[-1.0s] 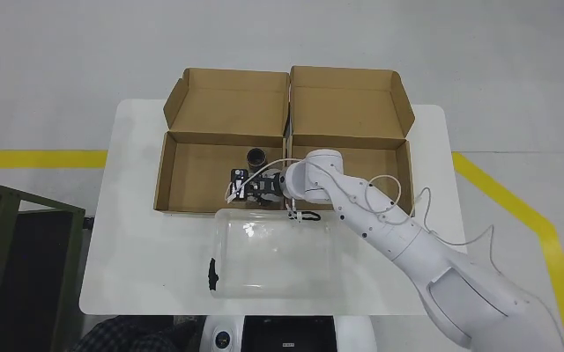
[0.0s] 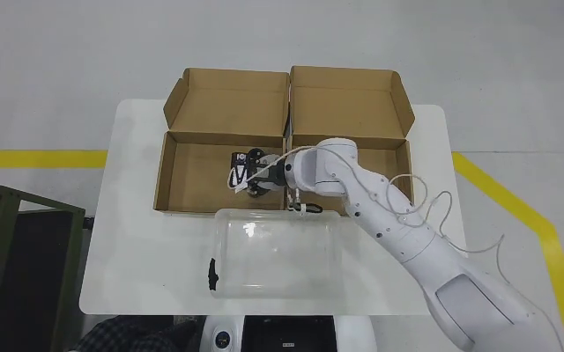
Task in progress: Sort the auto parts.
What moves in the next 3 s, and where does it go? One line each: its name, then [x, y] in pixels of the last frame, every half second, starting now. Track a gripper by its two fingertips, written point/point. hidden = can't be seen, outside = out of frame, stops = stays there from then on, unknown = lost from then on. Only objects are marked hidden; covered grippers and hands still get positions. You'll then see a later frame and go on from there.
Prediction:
robot's right gripper: [237, 188]/[239, 163] [253, 196]/[259, 165] [297, 212]/[314, 170] [346, 229]/[383, 177] [378, 233]/[422, 187] stops

